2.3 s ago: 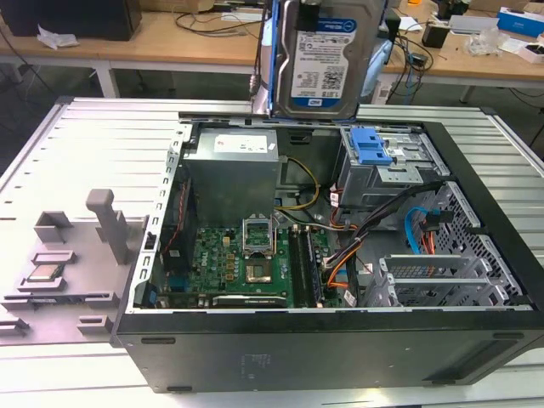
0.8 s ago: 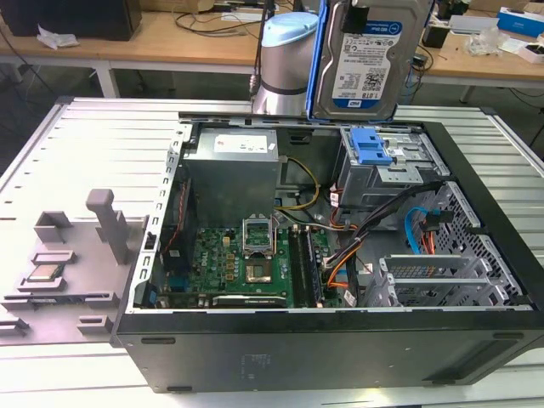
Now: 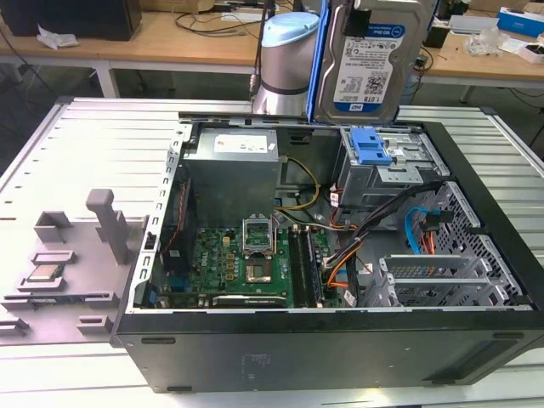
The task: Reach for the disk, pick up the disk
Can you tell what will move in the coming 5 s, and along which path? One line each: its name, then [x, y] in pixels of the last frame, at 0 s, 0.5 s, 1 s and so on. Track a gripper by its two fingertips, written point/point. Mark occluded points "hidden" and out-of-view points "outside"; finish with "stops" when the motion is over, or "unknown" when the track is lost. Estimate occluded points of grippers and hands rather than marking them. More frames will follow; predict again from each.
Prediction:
hard disk in blue caddy: [370, 58] [373, 63] [377, 68] [382, 74] [384, 78] [388, 83] [392, 88] [395, 94] [400, 102] [404, 108] [408, 115]
gripper: [347, 26]/[353, 36] [350, 31]/[356, 41] [354, 38]/[360, 49] [358, 44]/[365, 56] [360, 48]/[367, 61] [363, 53]/[370, 66] [367, 60]/[375, 74] [370, 65]/[378, 80] [373, 73]/[383, 88] [377, 79]/[386, 95] [381, 85]/[391, 103]

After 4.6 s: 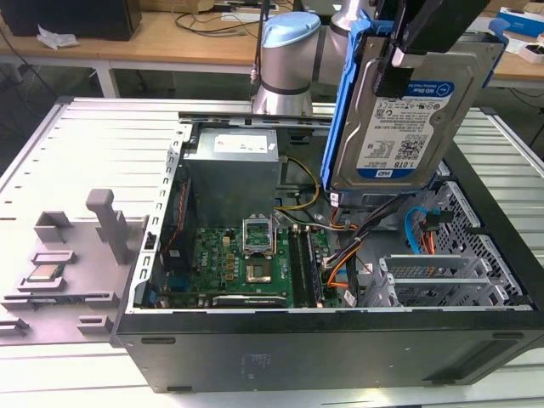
hard disk in blue caddy: [405, 110] [409, 117] [413, 124] [417, 130] [422, 138] [427, 146] [433, 156] [439, 165] [444, 173] [450, 183] [454, 191]
gripper: [377, 80]/[387, 96] [382, 87]/[392, 105] [385, 94]/[396, 113] [389, 100]/[400, 120] [393, 108]/[405, 129] [397, 116]/[410, 138] [403, 126]/[417, 150] [407, 133]/[421, 158] [411, 141]/[426, 168] [416, 151]/[432, 179] [422, 161]/[439, 192]

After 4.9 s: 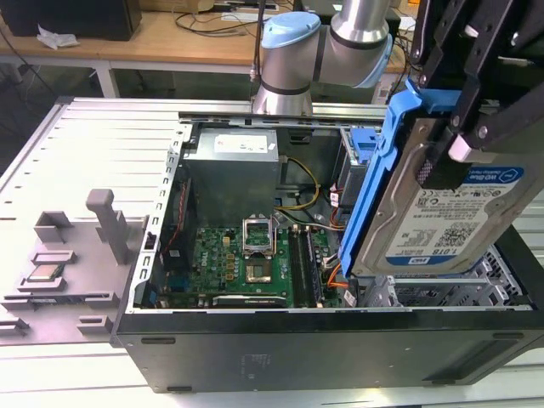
hard disk in blue caddy: [453, 189] [457, 203] [463, 211] [481, 213] [501, 209] [518, 204] [525, 202] [532, 201] [535, 203] [537, 206] [540, 208]
gripper: [420, 158]/[437, 188] [426, 171]/[443, 202] [428, 181]/[444, 213] [444, 181]/[461, 212] [462, 177]/[480, 206] [482, 171]/[502, 199] [493, 169]/[513, 196] [503, 167]/[524, 193] [510, 165]/[532, 191] [516, 169]/[537, 194] [514, 175]/[534, 200]

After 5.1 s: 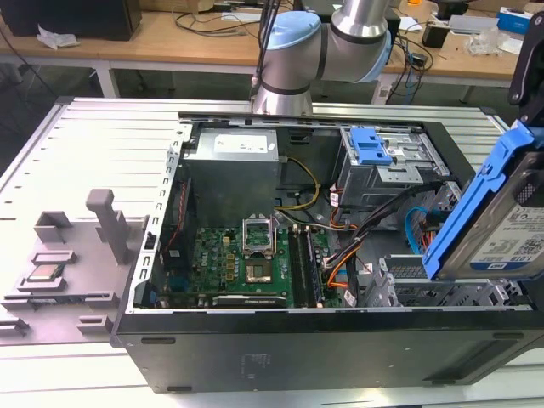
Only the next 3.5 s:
hard disk in blue caddy: [541, 208] [528, 209] [515, 210] [507, 208] [499, 207] [497, 209] [494, 212] [492, 214]
gripper: [513, 176]/[534, 201] [505, 186]/[524, 211] [489, 182]/[506, 206] [478, 178]/[495, 201] [476, 180]/[492, 203] [473, 183]/[489, 207] [472, 185]/[488, 209] [471, 188]/[486, 211]

